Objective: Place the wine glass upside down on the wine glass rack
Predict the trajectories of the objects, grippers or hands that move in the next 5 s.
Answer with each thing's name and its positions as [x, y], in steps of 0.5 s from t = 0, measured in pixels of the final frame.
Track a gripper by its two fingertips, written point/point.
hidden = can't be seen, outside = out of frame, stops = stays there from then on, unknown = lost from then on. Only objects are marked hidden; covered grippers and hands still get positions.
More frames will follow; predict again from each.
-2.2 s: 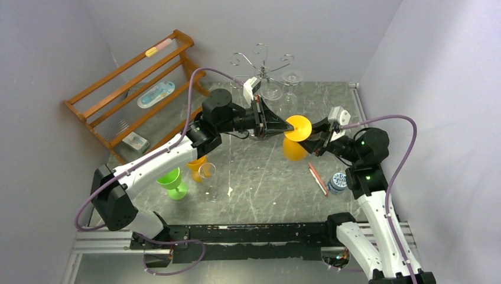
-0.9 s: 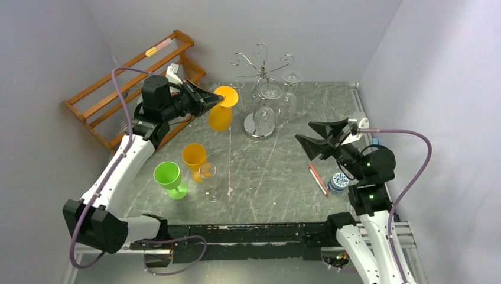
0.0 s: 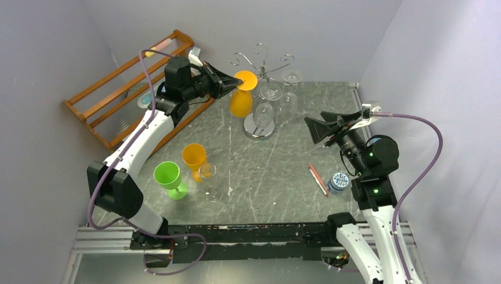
orange wine glass: [243, 97] [242, 93] [235, 88] [230, 92] [231, 99] [240, 98] stops
orange wine glass: [196, 161] [196, 161] [196, 161] [196, 161] [196, 161] [196, 161] [196, 161] [196, 161] [196, 161] [196, 157] [193, 148]
robot's left gripper: [242, 82]/[242, 82] [243, 79]/[243, 79] [237, 72]/[238, 72] [229, 78]/[229, 78] [232, 86]/[233, 86] [234, 92]/[238, 86] [206, 108]/[220, 98] [185, 137]/[199, 134] [197, 150]/[208, 148] [203, 152]/[207, 152] [203, 143]/[204, 143]
robot's right gripper: [306, 117]/[321, 112] [308, 117]/[322, 113] [309, 117]/[323, 114] [309, 116]/[321, 115] [303, 119]/[314, 120] [302, 125]/[314, 128] [295, 131]/[307, 134] [262, 147]/[274, 148] [255, 150]/[268, 151] [253, 148]/[266, 149] [246, 146]/[260, 146]

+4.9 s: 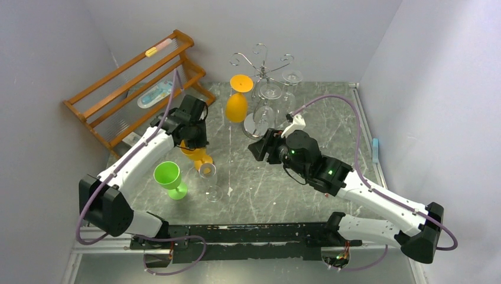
orange wine glass: [196, 155] [181, 124] [159, 98] [161, 91] [165, 90] [169, 93] [174, 97] [189, 100] [204, 106] [208, 112] [210, 111]
robot's left gripper: [205, 147]/[205, 147] [187, 120]/[187, 120] [158, 103]/[158, 103] [155, 97]/[155, 97] [160, 97]/[160, 97] [161, 99]/[161, 99] [164, 106]/[169, 105] [155, 126]/[164, 116] [154, 115]/[162, 104] [197, 98]/[200, 91] [206, 97]/[206, 97]
robot's right gripper: [250, 146]/[263, 147] [223, 135]/[235, 135] [183, 98]/[193, 103] [175, 85]/[182, 92] [176, 72]/[179, 76] [175, 70]/[177, 73] [178, 73]/[178, 73] [196, 75]/[197, 75] [206, 88]/[206, 87] [203, 103]/[204, 103] [204, 106]/[206, 102]

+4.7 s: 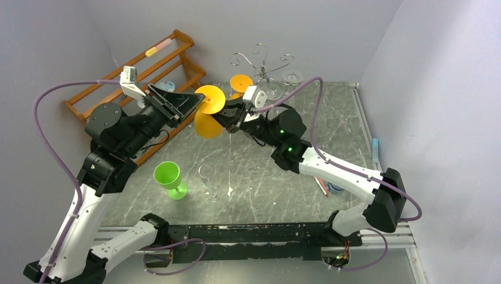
orange wine glass: [208, 114] [211, 108] [200, 93] [197, 81] [213, 76] [221, 78] [236, 73] [238, 69] [233, 67] [231, 72] [235, 76]
robot's left gripper: [202, 97]/[203, 95] [207, 95]/[207, 95] [197, 80]/[197, 79] [199, 65]/[199, 65] [215, 60]/[216, 60] [223, 61]/[223, 61] [237, 56]/[237, 56] [241, 52]/[241, 52] [233, 48]/[234, 47] [230, 57]/[230, 55] [221, 70]/[228, 60]
robot's right gripper: [203, 104]/[204, 103] [205, 116]/[213, 101] [234, 113]/[245, 98] [264, 105]/[275, 96] [269, 109]/[279, 102] [269, 111]/[279, 104] stops

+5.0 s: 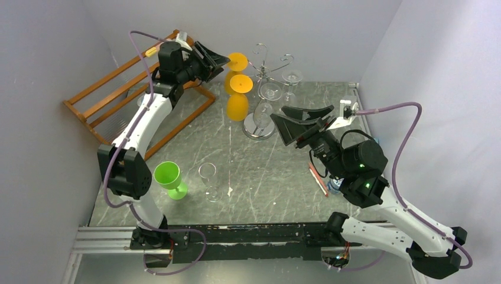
clear wine glass: [209, 180] [209, 180] [209, 180] [209, 180] [209, 180] [217, 177] [235, 172] [251, 167] [253, 163] stops
robot's left gripper: [223, 68]/[229, 59] [193, 97]/[209, 90] [185, 134]/[202, 133] [211, 163]/[222, 164] [214, 172]/[223, 174] [221, 174]/[222, 174] [244, 163]/[245, 163] [246, 164]/[247, 165] [249, 159]/[250, 159] stops
robot's right gripper: [273, 113]/[283, 107] [257, 122]/[268, 118] [256, 127]/[267, 127] [261, 134]/[271, 136] [263, 136]/[273, 138] [263, 138]/[272, 142] [265, 152]/[270, 158] [267, 153]/[270, 165] [263, 157]/[264, 167] [260, 156]/[260, 162] [259, 154]/[259, 155]

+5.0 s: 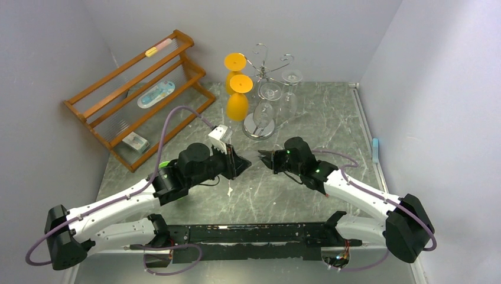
clear wine glass: [254, 161] [267, 157] [280, 153] [292, 138] [292, 132] [289, 134] [284, 136] [263, 134] [220, 119] [208, 80] [219, 57]
robot's left gripper: [249, 161]/[251, 162] [236, 158]/[253, 165] [243, 146]/[260, 149] [267, 135]/[283, 135] [285, 127]/[297, 121] [288, 119]/[292, 116] [287, 122]/[287, 122] [265, 120]/[266, 120] [222, 105]/[223, 105] [211, 61]/[211, 60] [224, 39]/[225, 38]
robot's right gripper: [259, 154]/[259, 155] [275, 151]/[276, 152] [291, 138]/[292, 139] [293, 128]/[294, 128] [289, 126]/[291, 125] [285, 128]/[287, 127] [280, 130]/[282, 128] [272, 141]/[283, 128] [274, 144]/[284, 131] [275, 142]/[285, 130] [276, 127]/[287, 118]

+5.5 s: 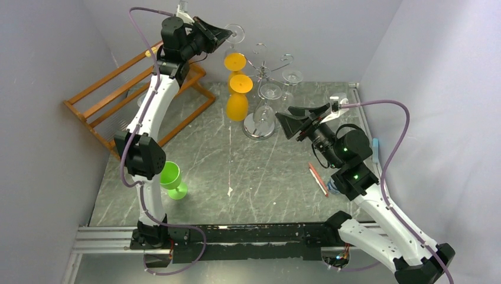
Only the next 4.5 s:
clear wine glass: [230, 47] [247, 51] [258, 54] [260, 55] [260, 55] [258, 55] [256, 55] [254, 55] [253, 60] [255, 62]
robot's left gripper: [232, 32]/[232, 32] [248, 37]/[249, 36] [259, 40]/[259, 39] [264, 39]/[264, 39] [260, 39]/[261, 39] [260, 40]/[260, 40] [256, 38]/[256, 37] [254, 41]/[254, 40] [252, 46]/[253, 45] [247, 47]/[250, 43]

